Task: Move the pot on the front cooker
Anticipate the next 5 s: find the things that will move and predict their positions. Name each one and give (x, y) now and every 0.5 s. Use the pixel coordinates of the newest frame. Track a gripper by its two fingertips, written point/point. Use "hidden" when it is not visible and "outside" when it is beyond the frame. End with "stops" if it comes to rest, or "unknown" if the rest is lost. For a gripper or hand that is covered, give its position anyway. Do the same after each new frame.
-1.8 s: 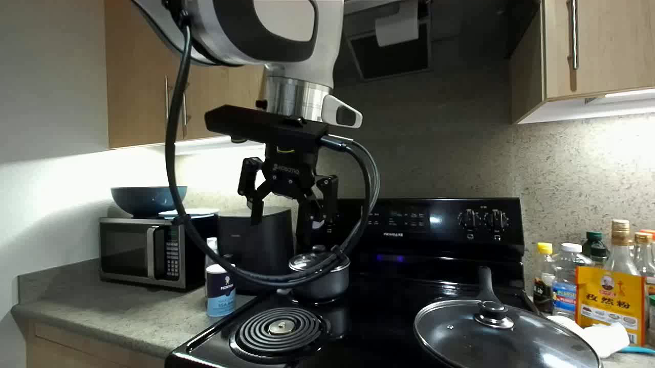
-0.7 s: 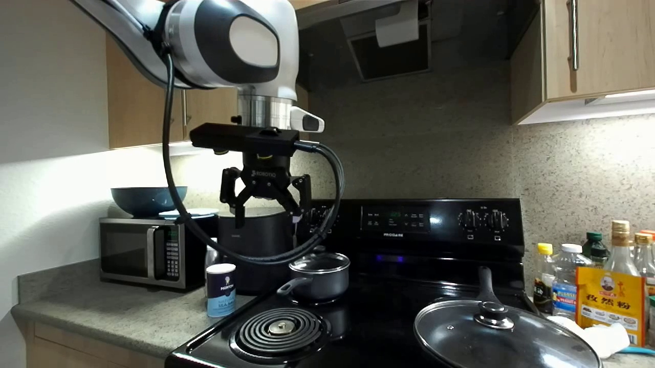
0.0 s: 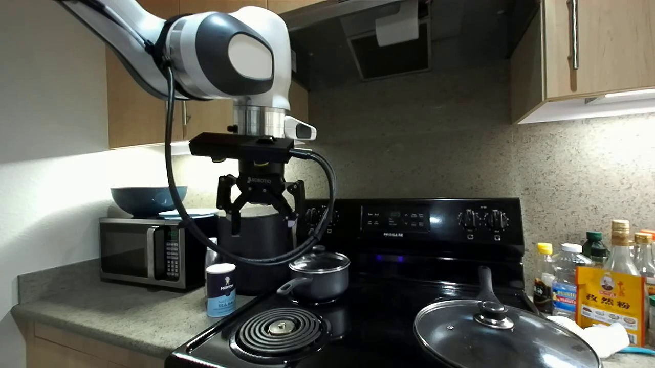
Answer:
gripper: (286, 240)/(240, 235) (265, 253)/(221, 246) (265, 254)/(223, 247) (269, 280)/(231, 275) (276, 292)/(239, 286) (281, 289)/(247, 283) (290, 291)/(259, 284) (296, 288)/(268, 279) (302, 291)/(275, 281) (301, 293)/(275, 284) (294, 295)/(281, 290)

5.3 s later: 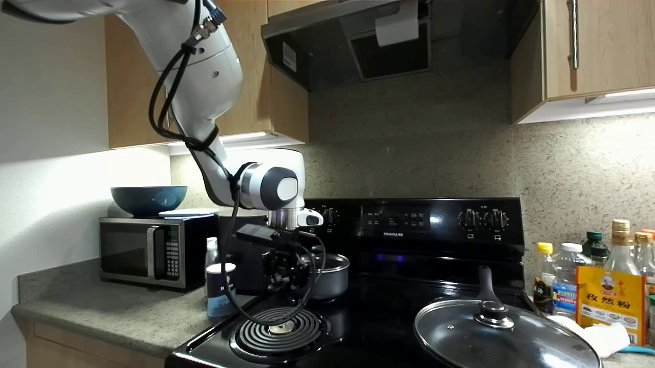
small dark saucepan with glass lid: (316, 276) (309, 285) (308, 285) (300, 291) (299, 292) stops
gripper: (288, 296)/(282, 294) (265, 305)/(265, 305) (264, 306)/(264, 306) (253, 324)/(253, 324) (241, 330)/(241, 330) (238, 331)/(238, 331) (220, 329)/(220, 329) (219, 330)/(219, 330) (229, 329)/(207, 324) (240, 324)/(204, 316) (255, 325)/(215, 315)

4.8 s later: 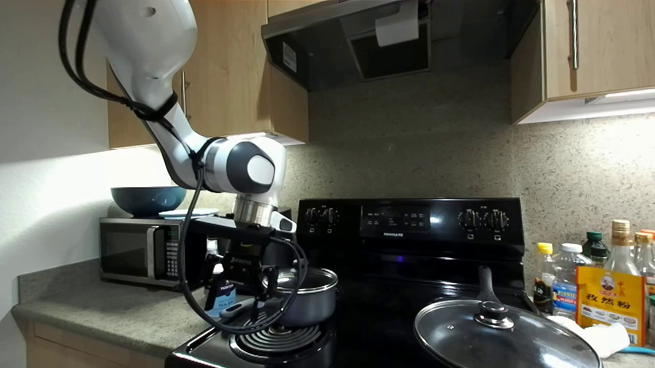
gripper: (253, 320)/(212, 311) (256, 328)/(217, 318) (247, 329)/(224, 322) (238, 326)/(234, 325) (221, 336)/(221, 336) (229, 337)/(215, 334) (240, 329)/(206, 322) (254, 318)/(206, 309) (263, 310)/(219, 301) stops

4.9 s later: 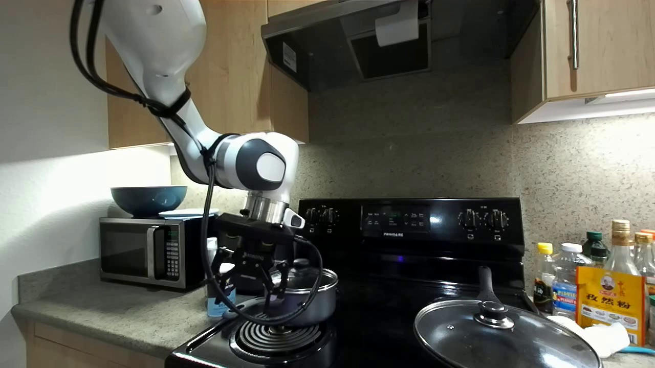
small dark saucepan with glass lid: (297, 295) (296, 295) (291, 292) (277, 293) (262, 296) (264, 297) (272, 298) (280, 299) (279, 302) stops
gripper: (265, 313)/(221, 304) (261, 319)/(224, 311) (254, 320)/(234, 316) (252, 323)/(236, 320) (252, 319)/(238, 316) (249, 319)/(234, 316) (251, 321)/(237, 318) (266, 326)/(252, 322) (263, 327)/(248, 324) (260, 336)/(244, 333) (259, 341)/(243, 337)

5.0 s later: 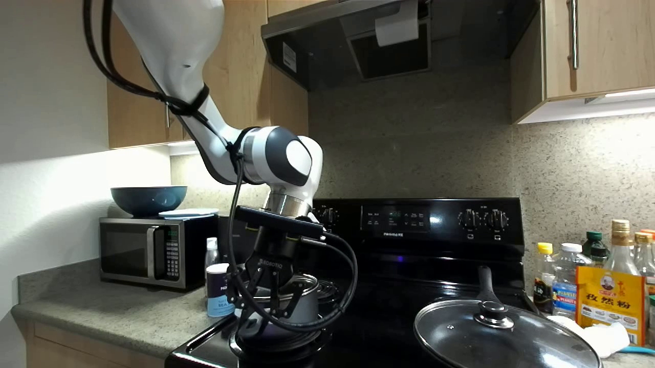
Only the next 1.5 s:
gripper: (259, 341)/(243, 337) (255, 362)/(238, 358) (257, 363)/(237, 358) (274, 352)/(231, 342)

